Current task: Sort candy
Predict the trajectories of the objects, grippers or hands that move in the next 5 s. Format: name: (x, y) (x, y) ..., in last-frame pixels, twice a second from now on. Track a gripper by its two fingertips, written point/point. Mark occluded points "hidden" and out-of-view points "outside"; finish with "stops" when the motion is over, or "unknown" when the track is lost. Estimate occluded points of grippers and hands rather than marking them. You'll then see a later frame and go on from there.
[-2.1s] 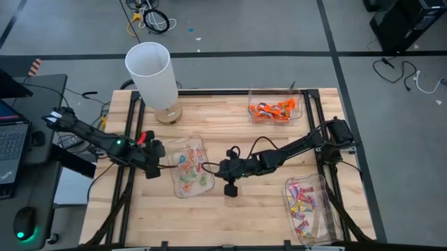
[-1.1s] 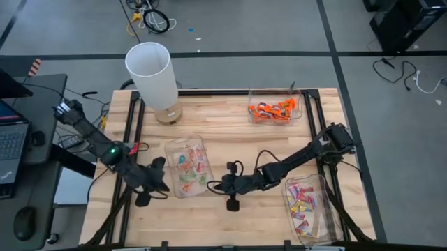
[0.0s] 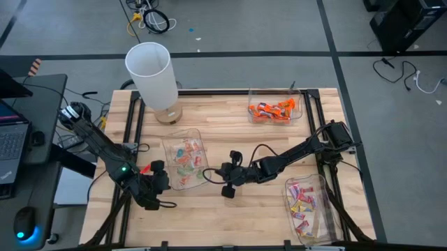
clear container of orange candies: (275, 107) (275, 107) (275, 107) (275, 107) (274, 107) (273, 107) (273, 107) (272, 107) (266, 110) (255, 116) (246, 126)
robot's left gripper: (170, 188)/(170, 188) (155, 186)/(155, 186) (160, 182)/(160, 182) (164, 169)/(164, 169) (165, 165)/(165, 165) stops
robot's right gripper: (216, 172)/(216, 172) (208, 179)/(208, 179) (211, 175)/(211, 175) (240, 123)/(240, 123) (249, 105)/(249, 105) (248, 105)/(248, 105) (250, 101)/(250, 101) (249, 104)/(249, 104) (242, 110)/(242, 110) (236, 123)/(236, 123) (230, 144)/(230, 144)

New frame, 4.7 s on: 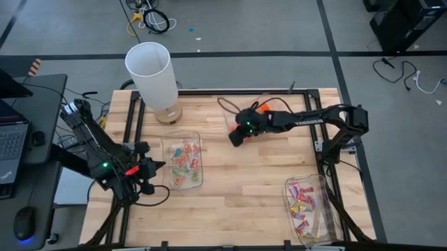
clear container of orange candies: (251, 119) (242, 131) (238, 147) (238, 160) (238, 160) (236, 160) (232, 160) (228, 160) (223, 160) (221, 160) (216, 163)
robot's left gripper: (165, 163)/(165, 163) (165, 163)/(165, 163) (165, 163)/(165, 163) (165, 163)/(165, 163) (165, 163)/(165, 163) (165, 162)/(165, 163) (158, 169)/(158, 169) (156, 169)/(156, 169) (156, 170)/(156, 170) (154, 174)/(154, 174) (149, 168)/(149, 168)
robot's right gripper: (233, 132)/(233, 132) (230, 152)/(230, 152) (233, 175)/(233, 175) (243, 191)/(243, 191) (269, 166)/(269, 166) (272, 152)/(272, 152) (258, 151)/(258, 151) (246, 144)/(246, 144) (254, 150)/(254, 150) (241, 161)/(241, 161) (238, 167)/(238, 167)

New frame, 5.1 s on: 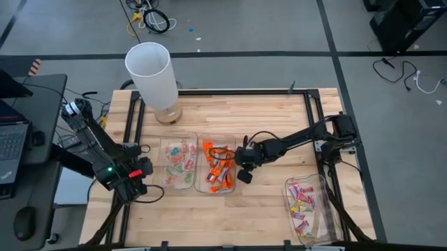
robot's left gripper: (149, 168)/(149, 168) (151, 171)/(151, 171) (151, 171)/(151, 171) (153, 171)/(153, 171) (153, 172)/(153, 172) (154, 172)/(154, 172) (150, 173)/(150, 173) (153, 178)/(153, 178) (152, 179)/(152, 179) (147, 179)/(147, 179) (153, 175)/(153, 175)
robot's right gripper: (241, 166)/(241, 166) (236, 175)/(236, 175) (235, 199)/(235, 199) (235, 192)/(235, 192) (234, 188)/(234, 188) (235, 185)/(235, 185) (235, 186)/(235, 186) (238, 185)/(238, 185) (241, 183)/(241, 183) (263, 176)/(263, 176) (304, 191)/(304, 191)

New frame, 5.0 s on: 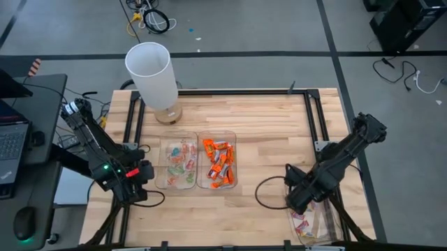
clear container of pink and yellow candies: (312, 209) (312, 209) (310, 201) (307, 191) (302, 178) (294, 159) (288, 143) (287, 132) (289, 126) stops
robot's left gripper: (153, 175)/(153, 175) (156, 172)/(156, 172) (157, 171)/(157, 171) (158, 170)/(158, 170) (158, 170)/(158, 170) stops
robot's right gripper: (304, 191)/(304, 191) (310, 185)/(310, 185) (306, 175)/(306, 175) (303, 164)/(303, 164) (294, 153)/(294, 153) (284, 138)/(284, 138) (280, 121)/(280, 121) (285, 109)/(285, 109) (291, 103)/(291, 103) (296, 101)/(296, 101) (279, 102)/(279, 102)

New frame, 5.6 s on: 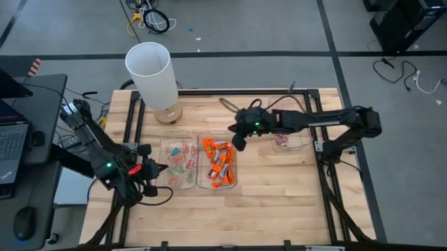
clear container of orange candies: (217, 160) (217, 160) (221, 155) (230, 144) (241, 133) (245, 129) (248, 127) (251, 125) stops
robot's right gripper: (229, 128)/(229, 128) (226, 135)/(226, 135) (235, 132)/(235, 132) (249, 124)/(249, 124) (259, 113)/(259, 113) (266, 100)/(266, 100) (265, 94)/(265, 94) (227, 121)/(227, 121) (223, 140)/(223, 140) (230, 139)/(230, 139) (230, 140)/(230, 140)

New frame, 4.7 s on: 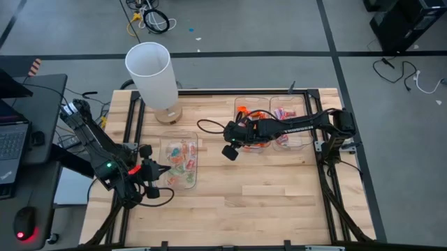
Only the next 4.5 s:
clear container of pastel candies: (177, 160) (177, 160) (177, 160) (177, 160) (177, 160) (177, 160) (177, 160) (177, 160) (180, 157) (184, 154)
robot's left gripper: (171, 167)/(171, 167) (171, 167)/(171, 167) (171, 167)/(171, 167) (171, 167)/(171, 167) (171, 169)/(171, 169) (170, 185)/(170, 188) (159, 200)/(159, 200) (154, 180)/(154, 180) (161, 169)/(161, 169) (167, 163)/(167, 163)
robot's right gripper: (230, 139)/(230, 139) (231, 145)/(231, 145) (254, 152)/(254, 152) (257, 147)/(257, 147) (260, 143)/(260, 143) (261, 141)/(261, 141) (257, 146)/(257, 146) stops

